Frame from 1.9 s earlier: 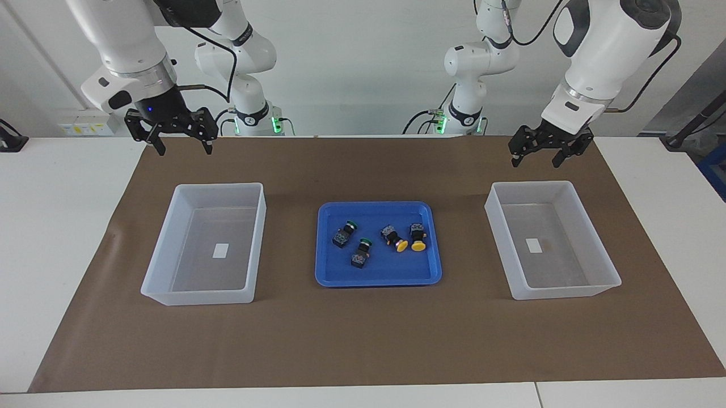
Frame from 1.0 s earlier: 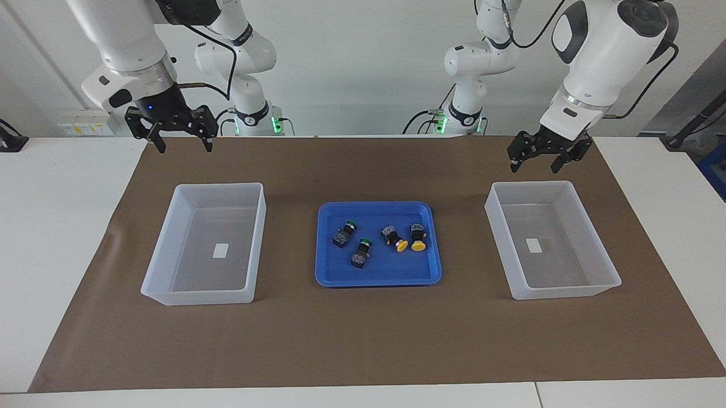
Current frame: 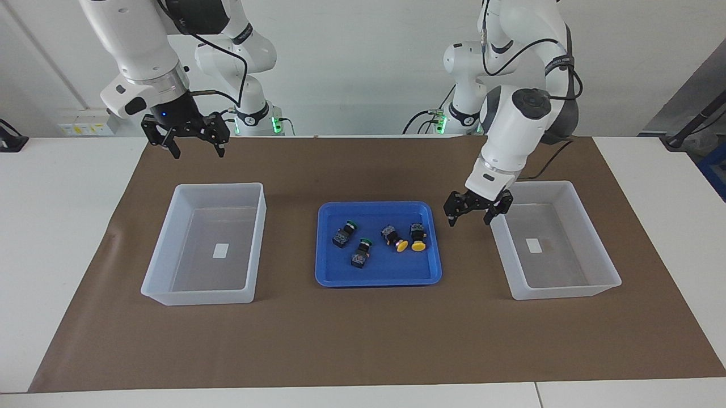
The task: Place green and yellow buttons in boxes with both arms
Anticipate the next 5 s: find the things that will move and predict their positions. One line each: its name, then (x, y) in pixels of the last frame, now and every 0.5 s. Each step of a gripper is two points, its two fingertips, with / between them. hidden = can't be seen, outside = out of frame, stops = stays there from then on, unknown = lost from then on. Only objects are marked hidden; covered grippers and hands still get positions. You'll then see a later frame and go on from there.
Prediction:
green button: (344, 233) (344, 233) (344, 233) (344, 233) (344, 233) (344, 233) (345, 236) (333, 225) (265, 226) (205, 249) (203, 264)
yellow button: (417, 237) (417, 237) (417, 237) (431, 240) (473, 243) (541, 247) (531, 251) stops
robot's left gripper: (453, 225)/(485, 223) (415, 237)/(445, 236) (404, 238)/(428, 238) (408, 239)/(421, 239) (467, 240)/(481, 238) (539, 243)/(552, 242) (525, 248)/(540, 247) (523, 241)/(555, 239) (434, 246)/(460, 235) (392, 249)/(412, 235) (386, 251)/(401, 241)
robot's right gripper: (179, 155)/(220, 154) (181, 156)/(222, 155) (235, 176)/(273, 177) (303, 216)/(336, 221) (322, 225)/(349, 233) (332, 227)/(353, 233) (341, 232)/(354, 236) (336, 222)/(347, 225) (261, 214)/(274, 215) (200, 243)/(213, 241) (197, 259)/(210, 258)

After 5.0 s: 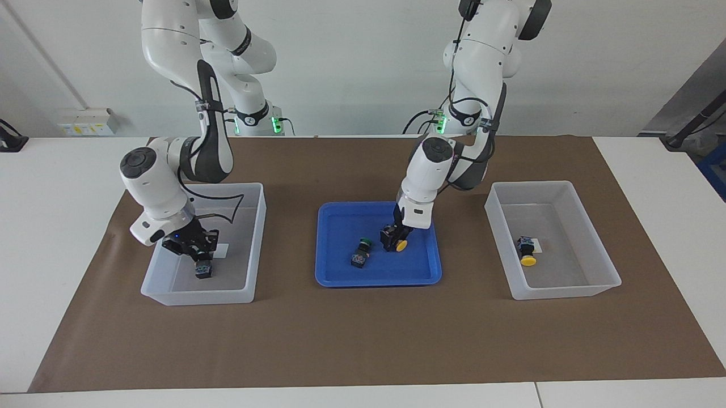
green button: (361, 253) (361, 253) (361, 253) (361, 253) (361, 253) (356, 251) (340, 241) (286, 230) (227, 230) (229, 235) (230, 238)
yellow button: (394, 238) (395, 235) (458, 235) (536, 234) (558, 233) (551, 240) stops
robot's left gripper: (386, 251)/(401, 241) (395, 248)/(397, 247) (456, 249)/(458, 247) (533, 248)/(535, 247) (556, 246)/(559, 246) (545, 247)/(563, 245) (548, 225)/(581, 224) (514, 204)/(551, 204) (513, 167)/(552, 167) (515, 157)/(554, 157) (529, 165)/(566, 164)
robot's right gripper: (197, 259)/(210, 258) (188, 252)/(224, 246) (252, 239)/(287, 237) (323, 242)/(353, 246) (341, 250)/(369, 255) (348, 255)/(364, 258) (345, 244)/(359, 247) (276, 228)/(292, 228) (219, 233)/(235, 230) (221, 238)/(236, 236) (209, 240)/(241, 234)

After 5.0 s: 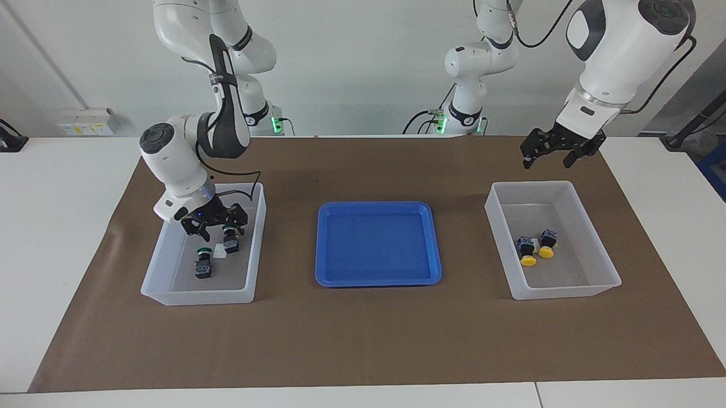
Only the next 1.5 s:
robot's right gripper: (209, 240)/(241, 234) (193, 226)/(229, 224) (199, 191)/(238, 191) (178, 158)/(220, 158)

